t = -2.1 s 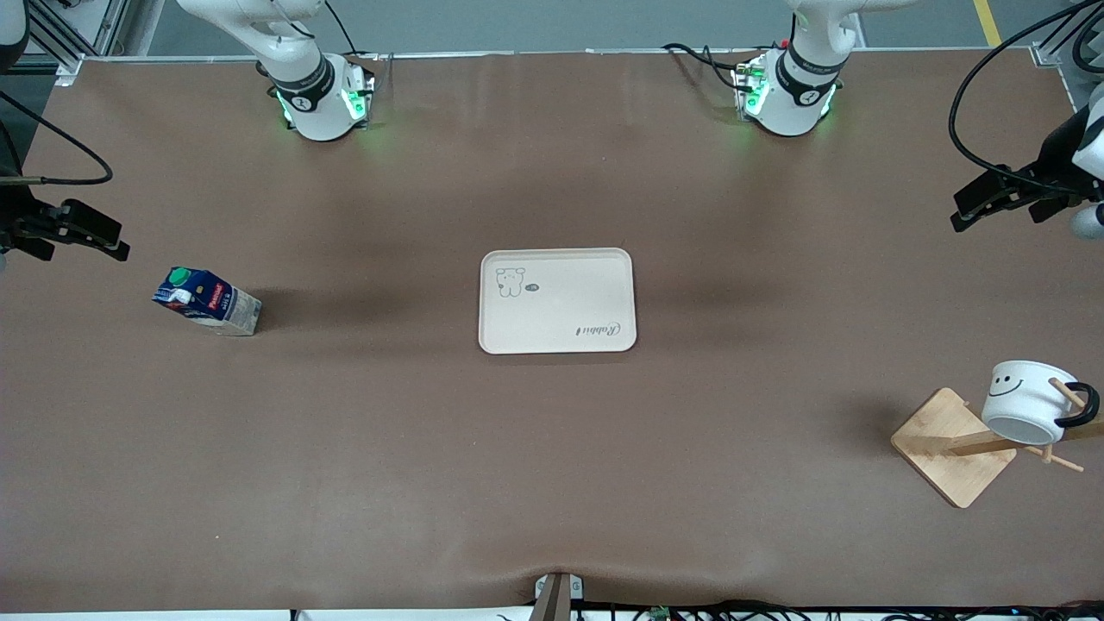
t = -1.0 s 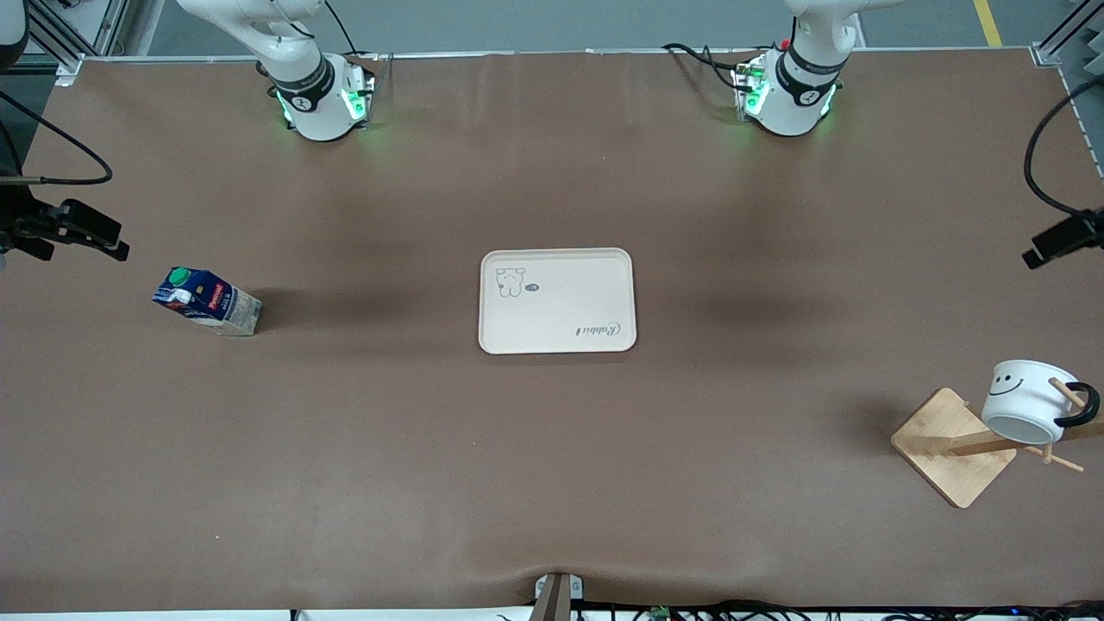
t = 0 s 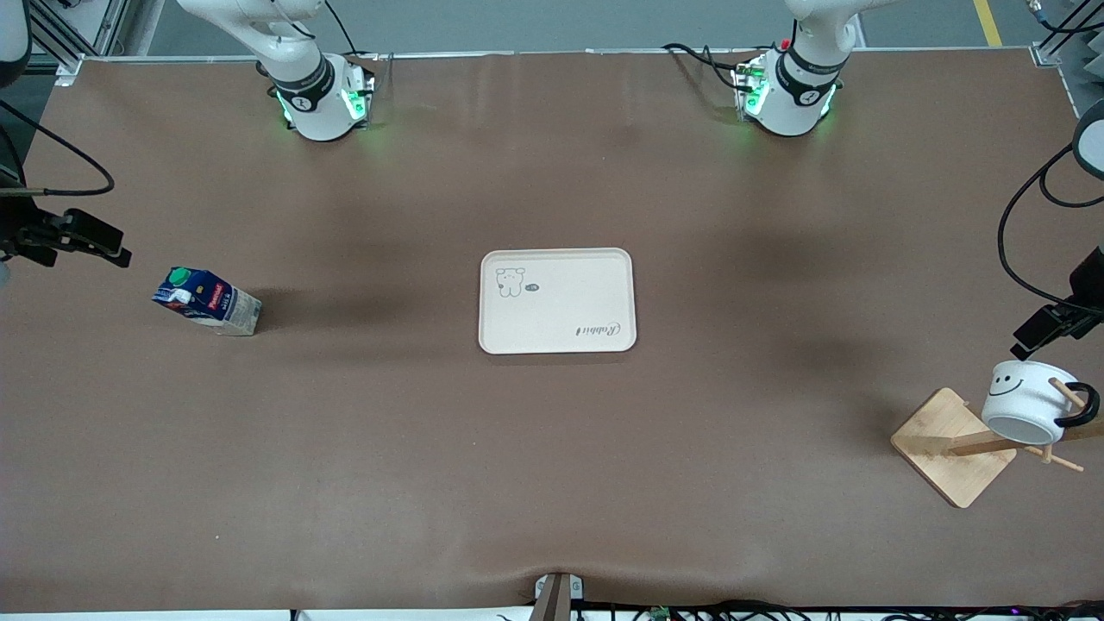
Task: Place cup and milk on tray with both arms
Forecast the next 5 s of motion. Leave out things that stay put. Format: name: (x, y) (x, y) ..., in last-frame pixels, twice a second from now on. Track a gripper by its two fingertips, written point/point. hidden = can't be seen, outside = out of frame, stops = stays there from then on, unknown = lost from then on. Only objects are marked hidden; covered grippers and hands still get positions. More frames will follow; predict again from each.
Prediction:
blue milk carton: (207, 302) (207, 302) (207, 302) (207, 302) (207, 302) (207, 302) (207, 302) (207, 302) (196, 302) (181, 303) (166, 304)
white smiley mug: (1032, 402) (1032, 402) (1032, 403) (1034, 405) (1037, 398) (1019, 390) (992, 375) (924, 364) (838, 345) (749, 322) (660, 300)
robot's left gripper: (1021, 356)/(1070, 336) (1011, 380)/(1061, 363) (1009, 390)/(1041, 380) (1004, 392)/(1019, 388) (1007, 394)/(1011, 393) (991, 387)/(995, 386) (963, 376)/(966, 375) (901, 367)/(903, 366) (778, 352)/(781, 351) (701, 331)/(703, 329) (635, 318)/(638, 316)
robot's right gripper: (57, 260)/(126, 261) (81, 273)/(145, 274) (101, 284)/(162, 283) (105, 294)/(165, 287) (117, 275)/(175, 282) (133, 276)/(190, 283) (145, 292)/(198, 296) (157, 284)/(205, 287) (155, 285)/(189, 287) (112, 283)/(143, 285) (113, 281)/(146, 281)

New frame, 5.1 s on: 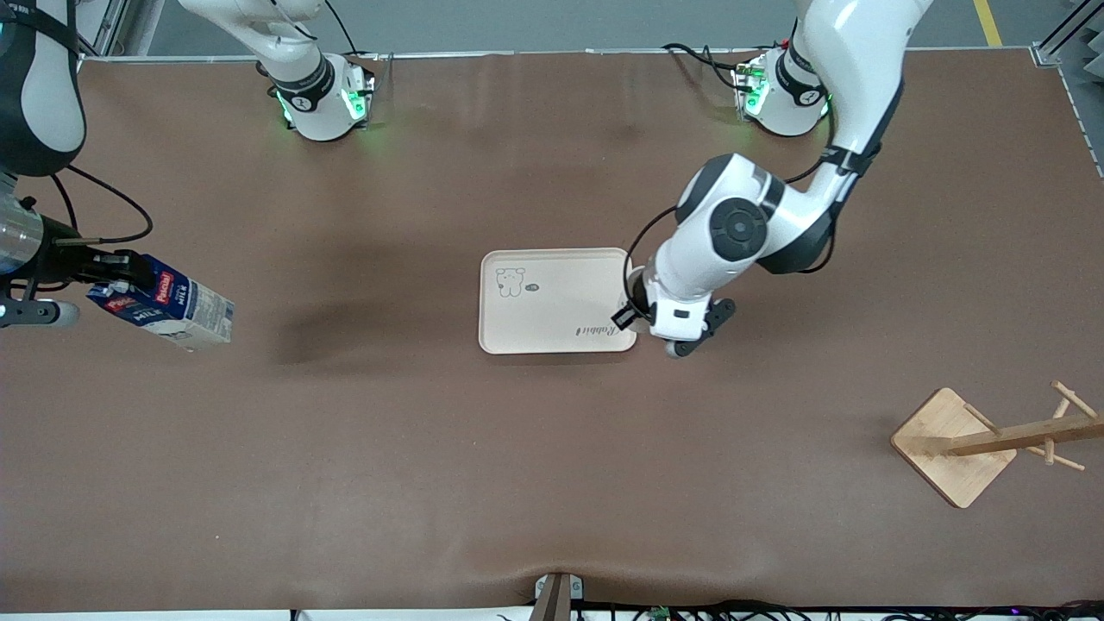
blue milk carton: (164, 304) (179, 293) (229, 294) (303, 291) (408, 288) (502, 284) (520, 281) stops
white smiley mug: (647, 297) hidden hidden (612, 299) stops
robot's left gripper: (627, 315)/(629, 313) (595, 304)/(596, 302) (589, 304)/(591, 302) (591, 329)/(609, 306) (638, 362)/(662, 322) (714, 383)/(741, 339) (816, 378)/(853, 339) (899, 358)/(946, 328) (962, 309)/(1019, 281) (998, 246)/(1069, 226) (970, 211)/(1044, 194)
robot's right gripper: (116, 281)/(150, 281) (127, 273)/(161, 273) (185, 275)/(218, 273) (258, 273)/(289, 270) (419, 256)/(450, 257) (478, 252)/(507, 254) (495, 256)/(521, 260) (488, 263)/(540, 268) (352, 262)/(410, 281) (162, 253)/(231, 262) (56, 259)/(126, 253)

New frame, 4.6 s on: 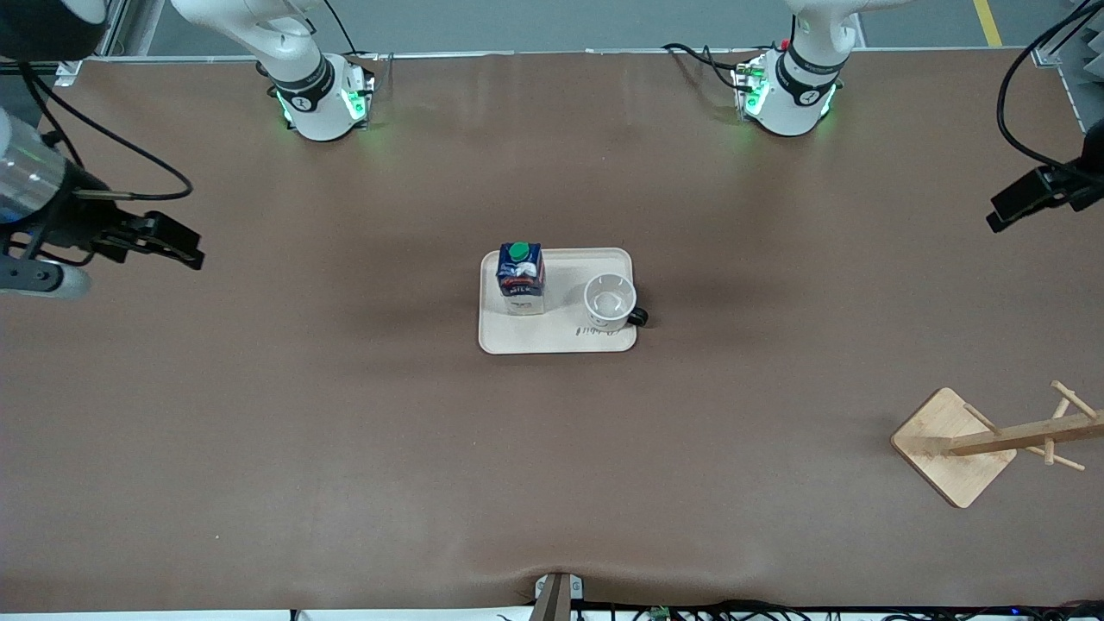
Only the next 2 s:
robot's left gripper: (994, 226)/(1067, 207) (966, 210)/(1040, 194) (965, 204)/(1036, 188) (983, 196)/(1054, 181) (983, 196)/(1055, 181)
robot's right gripper: (127, 256)/(197, 262) (44, 259)/(115, 254) (37, 244)/(111, 238) (42, 243)/(115, 236) (47, 237)/(115, 230)

